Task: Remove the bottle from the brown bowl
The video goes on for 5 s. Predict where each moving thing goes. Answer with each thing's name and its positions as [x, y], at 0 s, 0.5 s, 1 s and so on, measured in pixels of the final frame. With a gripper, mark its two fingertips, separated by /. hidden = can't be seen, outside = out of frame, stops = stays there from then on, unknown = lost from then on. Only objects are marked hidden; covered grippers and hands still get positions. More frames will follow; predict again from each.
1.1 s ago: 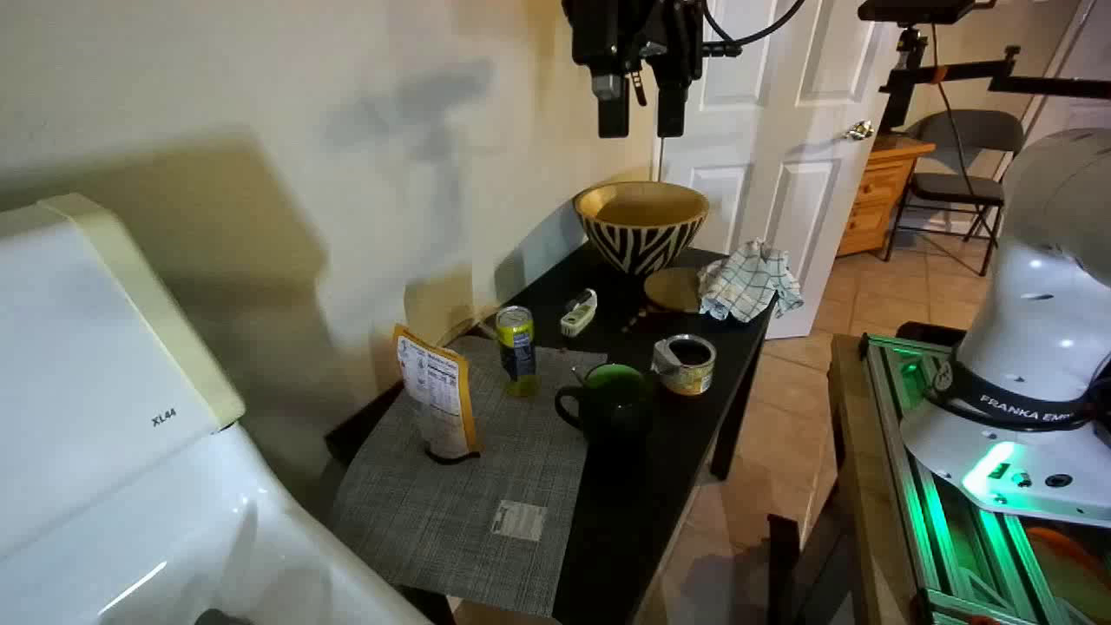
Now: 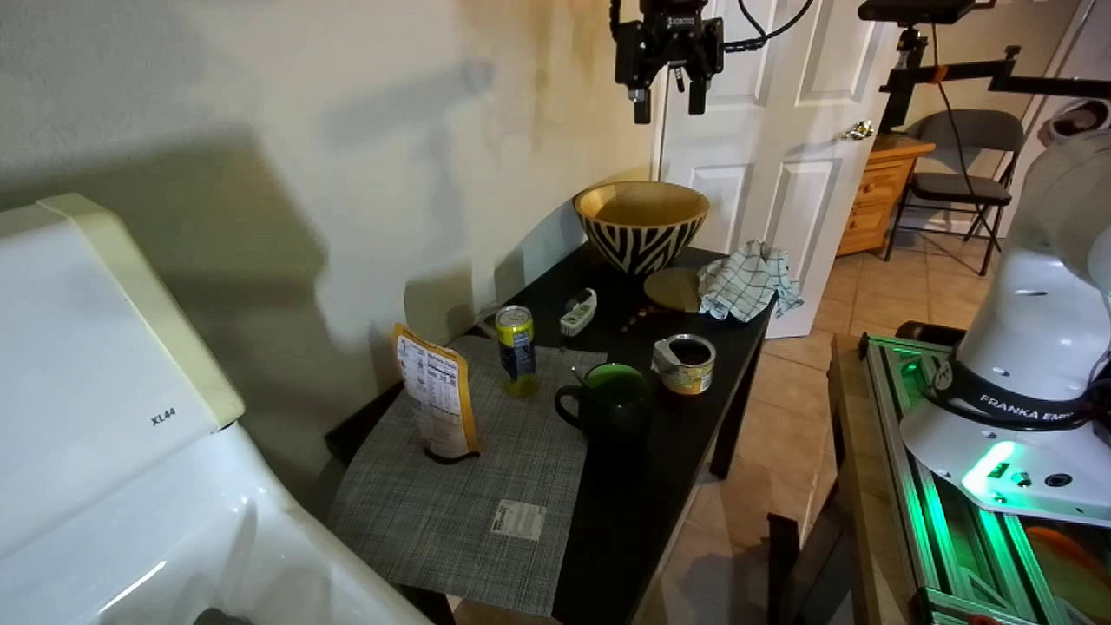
gripper: [696, 114]/[647, 124] [753, 114]/[708, 126] [750, 112]/[703, 118] [747, 124]/[699, 128] [718, 161]/[678, 159] [698, 172]/[664, 167] [663, 186]/[635, 174] [636, 218]/[611, 206] [624, 234]/[603, 222] [615, 238]/[597, 227] [609, 240]/[598, 232]

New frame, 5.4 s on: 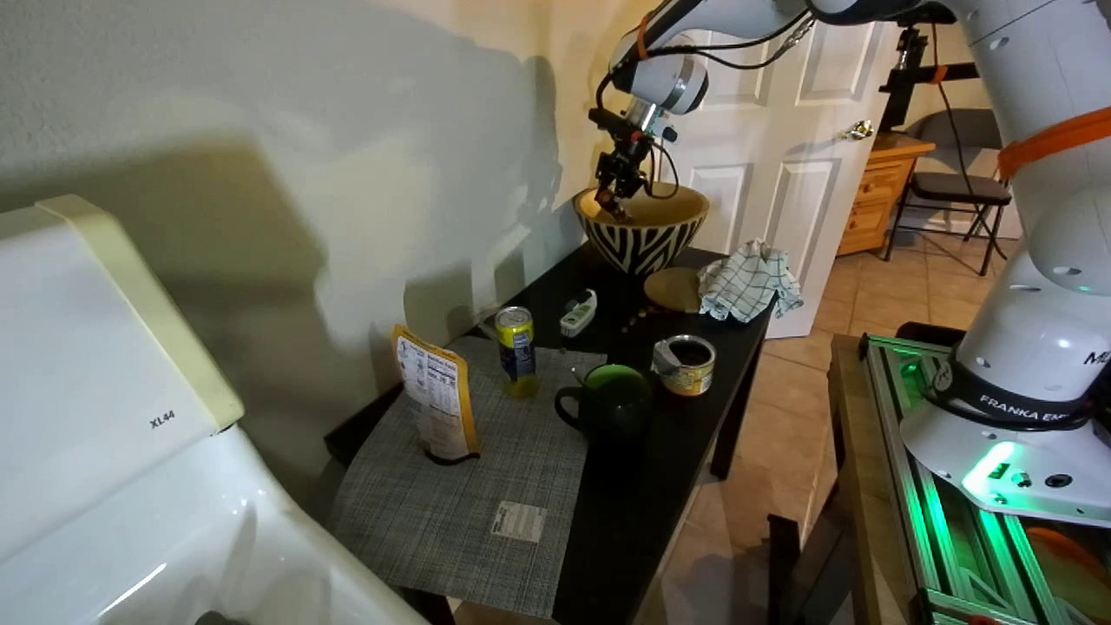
small red-capped bottle: [614, 208] [613, 148] [569, 184] [595, 256] [595, 260] [584, 284] [573, 307] [569, 327] [578, 339] stops
gripper: [611, 211]/[600, 202] [616, 145]/[600, 135] [579, 179]/[557, 168] [614, 243]/[586, 238] [609, 248]/[582, 243] [565, 297]/[541, 289] [566, 313]/[543, 307] [578, 320]/[554, 313] [588, 330]/[563, 322] [595, 335]/[562, 325] [603, 319]/[554, 303]

